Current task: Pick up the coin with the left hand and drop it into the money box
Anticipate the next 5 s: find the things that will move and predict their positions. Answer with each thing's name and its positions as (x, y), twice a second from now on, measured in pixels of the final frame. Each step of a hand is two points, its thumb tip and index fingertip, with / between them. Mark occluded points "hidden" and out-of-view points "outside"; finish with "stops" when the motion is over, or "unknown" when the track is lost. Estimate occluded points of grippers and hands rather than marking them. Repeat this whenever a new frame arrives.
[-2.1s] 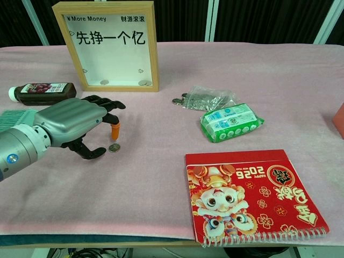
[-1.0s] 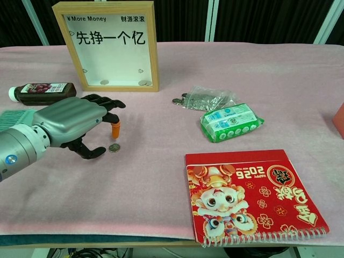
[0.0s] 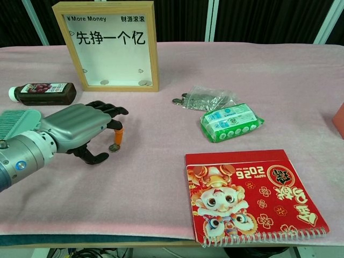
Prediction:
left robot hand: (107, 155)/(118, 145) (108, 156)/(118, 146) (109, 156)/(118, 146) (110, 154)/(118, 146) (109, 151)/(117, 147) (109, 149)/(116, 147) (110, 147)/(118, 143) (111, 144)/(119, 138) (111, 142)/(115, 139) stops

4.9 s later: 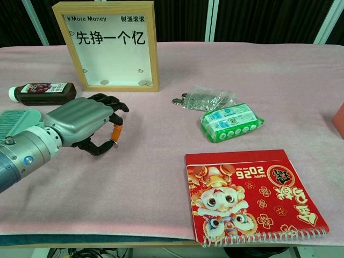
silver coin: (114, 144) (114, 135) (85, 47) hidden hidden hidden hidden (97, 1) (98, 1) (112, 60) (130, 81)
left robot hand: (112, 142)/(114, 141) (112, 134)/(114, 133) (82, 45)/(84, 42) outside outside outside outside outside outside (94, 1)/(101, 0) outside

